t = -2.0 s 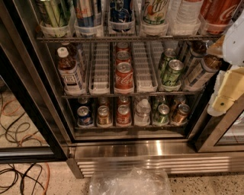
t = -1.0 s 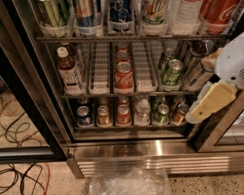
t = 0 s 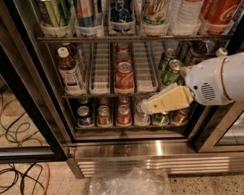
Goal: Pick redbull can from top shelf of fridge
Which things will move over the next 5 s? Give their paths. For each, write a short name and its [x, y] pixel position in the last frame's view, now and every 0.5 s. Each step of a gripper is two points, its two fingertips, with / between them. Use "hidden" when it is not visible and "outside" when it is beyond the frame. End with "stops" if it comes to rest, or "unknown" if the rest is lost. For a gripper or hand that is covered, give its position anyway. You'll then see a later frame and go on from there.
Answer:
robot gripper with yellow fingers: [143, 107]/[181, 70] [138, 102]/[180, 71] [134, 99]/[178, 78] [132, 96]/[176, 86] [129, 94]/[173, 95] [158, 76]/[189, 87] [189, 69]/[210, 84] [171, 70]/[196, 83] [156, 71]/[186, 82] [150, 79]/[186, 85] [135, 102]/[188, 93]

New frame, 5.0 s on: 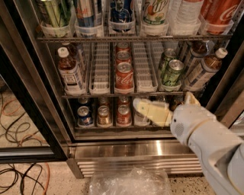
robot gripper with yellow fingers: [135, 102]/[188, 93] [133, 103]/[188, 89] [121, 102]/[176, 81] [113, 98]/[169, 77] [100, 99]/[157, 77] [73, 103]/[134, 74] [25, 104]/[95, 67] [22, 99]/[94, 62] [33, 91]/[103, 57] [44, 84]/[112, 52] [51, 80]/[119, 49]

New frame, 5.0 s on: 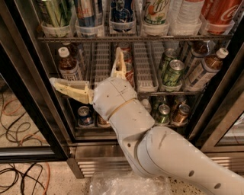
robot gripper with yellow fingers: [51, 80]/[119, 49] [55, 77]/[123, 45] [64, 69]/[127, 35] [70, 64]/[129, 29] [66, 58]/[124, 23] [55, 52]/[116, 18] [55, 44]/[107, 15] [57, 40]/[104, 14] [59, 35]/[101, 12] [61, 32]/[102, 8] [63, 29]/[103, 5]

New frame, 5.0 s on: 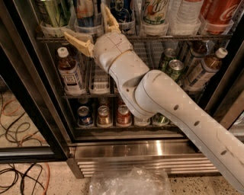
blue and silver Red Bull can: [86, 14] [86, 14] [86, 14] [86, 14] [86, 14] [86, 13] [87, 13] [86, 12] [85, 9] [86, 5] [86, 1]
robot gripper with yellow fingers: [63, 29]/[103, 5] [64, 26]/[99, 5] [66, 24]/[100, 4] [67, 20]/[101, 2] [68, 16]/[102, 1] [70, 12]/[100, 0] [72, 10]/[94, 0] [72, 10]/[93, 0] [71, 8]/[92, 0] [70, 4]/[92, 0] [69, 0]/[92, 0]

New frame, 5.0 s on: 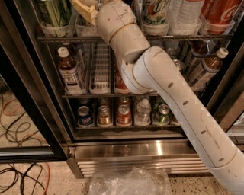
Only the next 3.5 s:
blue and silver Red Bull can: [86, 1] [93, 6] [94, 8] [106, 14] [107, 19] [104, 24] [98, 35] [93, 48]
robot gripper with yellow fingers: [69, 0]/[92, 0] [75, 5]/[99, 0] [76, 7]/[100, 0] [89, 13]/[114, 1] [91, 21]/[115, 6] [89, 29]/[112, 12] [82, 43]/[106, 25] [75, 57]/[100, 38]

